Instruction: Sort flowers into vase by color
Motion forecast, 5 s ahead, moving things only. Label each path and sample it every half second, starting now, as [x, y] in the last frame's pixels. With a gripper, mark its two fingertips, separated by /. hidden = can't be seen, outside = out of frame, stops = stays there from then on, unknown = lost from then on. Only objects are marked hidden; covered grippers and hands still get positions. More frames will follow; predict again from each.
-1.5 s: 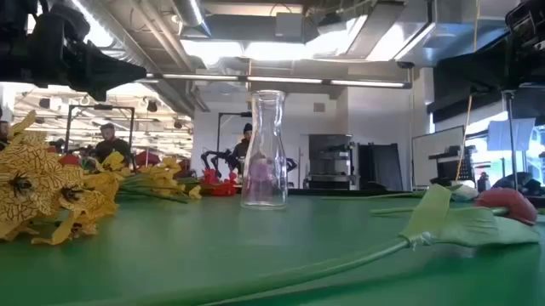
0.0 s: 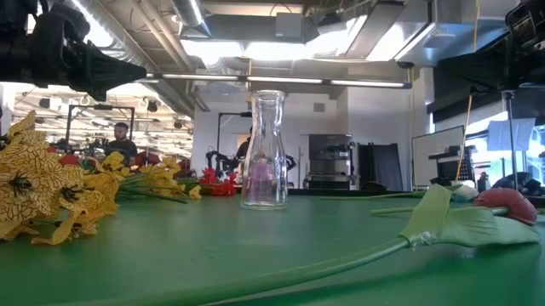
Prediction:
small red flower bunch: [204, 184] [204, 184] [204, 184] [204, 184] [204, 184] [204, 184] [204, 184] [204, 184] [209, 98] [229, 87] [250, 77]
robot's left gripper: [146, 73]/[146, 73] [146, 73]/[146, 73] [146, 73]/[146, 73] [146, 73]/[146, 73] [161, 46]/[165, 42] [153, 123]/[160, 123] [146, 169]/[152, 170] [138, 196]/[143, 198] [182, 114]/[182, 114] [252, 31]/[252, 31] [267, 104]/[267, 104]

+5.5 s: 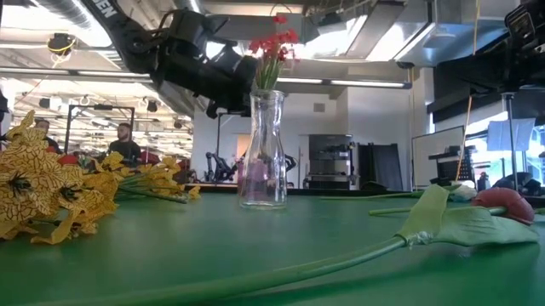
small red flower bunch: [271, 66] [270, 71] [269, 76] [277, 93] [284, 109] stops
robot's left gripper: [265, 106]/[265, 106] [258, 97]/[258, 97] [258, 117]/[259, 117] [239, 131]/[248, 128] [183, 89]/[197, 81] [101, 88]/[123, 79] [44, 125]/[76, 126] [85, 144]/[114, 142] [88, 171]/[110, 166] [56, 168]/[81, 167] [65, 195]/[87, 192]

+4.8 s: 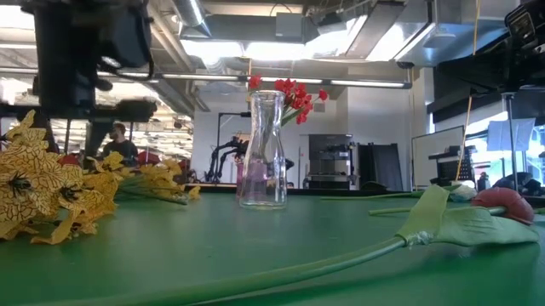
large red flower bunch: [72, 167] [87, 157] [130, 100] [193, 9] [251, 9] [266, 23] [269, 52] [276, 67] [285, 81] [289, 89] [289, 91]
robot's left gripper: [62, 178]/[84, 177] [74, 193]/[83, 192] [143, 92]/[144, 92] [201, 1]/[201, 1] [264, 31]/[264, 31] [260, 40]/[260, 40] [257, 72]/[257, 72] [258, 92]/[259, 91] [259, 99]/[268, 97] [230, 71]/[241, 65] [219, 41]/[226, 24]

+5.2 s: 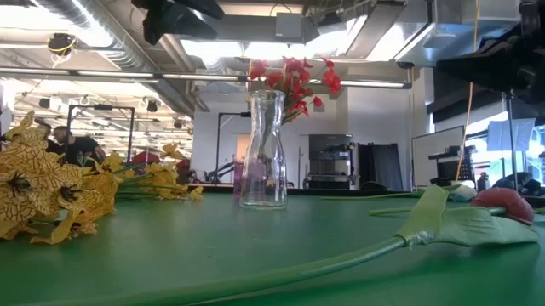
speckled yellow flower bunch: [47, 187] [47, 187] [47, 187] [47, 187] [47, 187] [54, 186] [58, 185] hidden [292, 7] [288, 13] [281, 23]
robot's left gripper: [216, 35]/[222, 17] [199, 60]/[206, 44] [113, 119]/[123, 113] [124, 121]/[135, 113] [51, 91]/[45, 63] outside outside outside outside outside [283, 23]/[283, 22]
robot's right gripper: [437, 60]/[437, 60] [452, 45]/[452, 45] outside [441, 16]/[436, 22] [432, 28]/[425, 37] [423, 16]/[419, 26] [423, 16]/[419, 26] [425, 15]/[420, 26] [427, 13]/[421, 24] [430, 26]/[424, 36] [429, 39]/[424, 48]

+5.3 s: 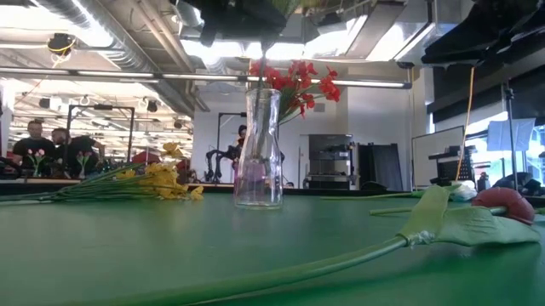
speckled yellow flower bunch: [277, 30] [281, 44] [285, 58] [288, 70] stops
white long-stemmed flower: [422, 195] [422, 195] [422, 195] [424, 190] [437, 164] [450, 139] [436, 73] hidden hidden hidden hidden
robot's left gripper: [277, 33]/[283, 25] [256, 17]/[273, 2] outside outside outside outside outside outside outside outside outside
robot's right gripper: [425, 45]/[421, 53] [429, 62]/[427, 66] [422, 139]/[420, 136] [417, 177]/[417, 175] [423, 193]/[423, 192] [445, 159]/[445, 158] [431, 64]/[431, 64] [391, 5]/[391, 5] outside outside outside

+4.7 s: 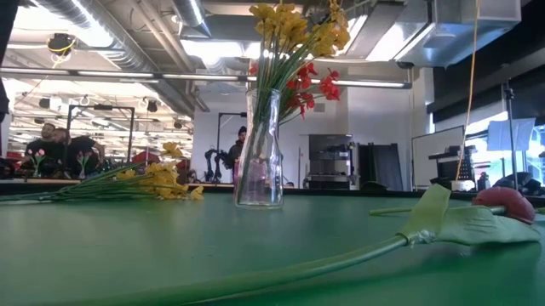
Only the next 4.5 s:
white long-stemmed flower: hidden hidden hidden hidden hidden hidden hidden hidden [267, 25] [271, 43]
robot's left gripper: outside outside outside outside outside outside outside outside [285, 7]/[285, 7] [283, 19]/[285, 14]

